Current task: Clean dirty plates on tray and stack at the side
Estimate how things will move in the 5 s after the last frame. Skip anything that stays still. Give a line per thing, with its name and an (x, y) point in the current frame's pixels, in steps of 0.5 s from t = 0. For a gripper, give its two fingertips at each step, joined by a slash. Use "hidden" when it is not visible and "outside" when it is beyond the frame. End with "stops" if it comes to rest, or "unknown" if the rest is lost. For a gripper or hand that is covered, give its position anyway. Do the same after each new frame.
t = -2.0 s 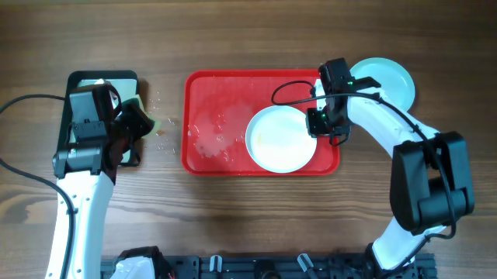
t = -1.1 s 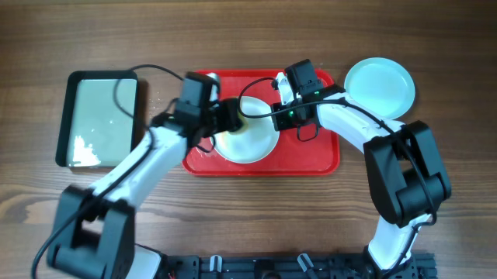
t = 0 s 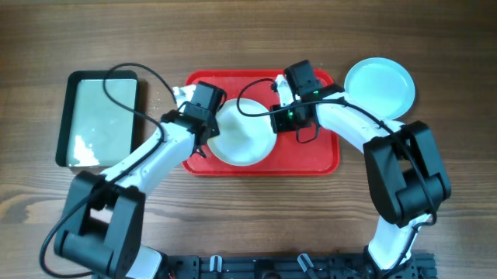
white plate: (241, 132) (246, 131) (246, 131) (240, 117) (231, 87) (233, 76) (235, 76) (274, 70) (355, 68) (392, 78) (381, 87)
green and yellow sponge: hidden (229, 126) (235, 133) (127, 118) (116, 116) (107, 118) stops
robot's left gripper: (190, 131)/(190, 131) (240, 126)/(240, 126) (208, 133)/(208, 133) (146, 110)/(146, 110) (92, 125)/(92, 125) (91, 131)/(102, 117) (72, 116)/(97, 85) stops
robot's right gripper: (274, 123)/(274, 123) (278, 121)/(278, 121) (276, 124)/(276, 124) (268, 97)/(268, 97) (233, 60)/(233, 60) (234, 59)/(234, 59) (234, 67)/(234, 67) (268, 54)/(268, 54) (429, 67)/(429, 67) (411, 73)/(438, 88) (387, 88)/(423, 105)

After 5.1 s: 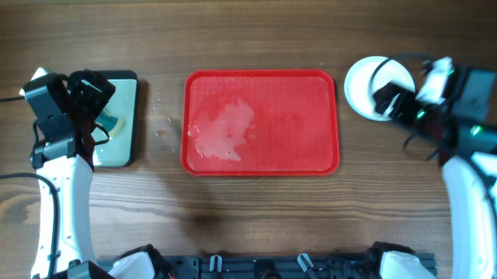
robot's right gripper: (373, 97)/(409, 111) (354, 118)/(386, 137) (358, 111)/(398, 110) (339, 148)/(378, 131) (362, 141)/(401, 141) (365, 140)/(405, 143) (365, 140)/(405, 143) (365, 140)/(405, 143) (356, 143)/(400, 139) (363, 142)/(407, 140) (363, 142)/(407, 140)

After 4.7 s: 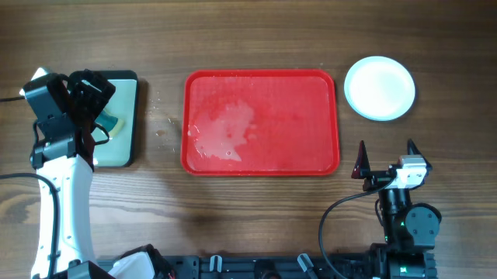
robot's left gripper: (74, 116)/(98, 85) (74, 116)/(98, 85) (87, 143)/(124, 120) (113, 152)/(152, 141) (120, 157)/(159, 146) (118, 155)/(160, 148) stops

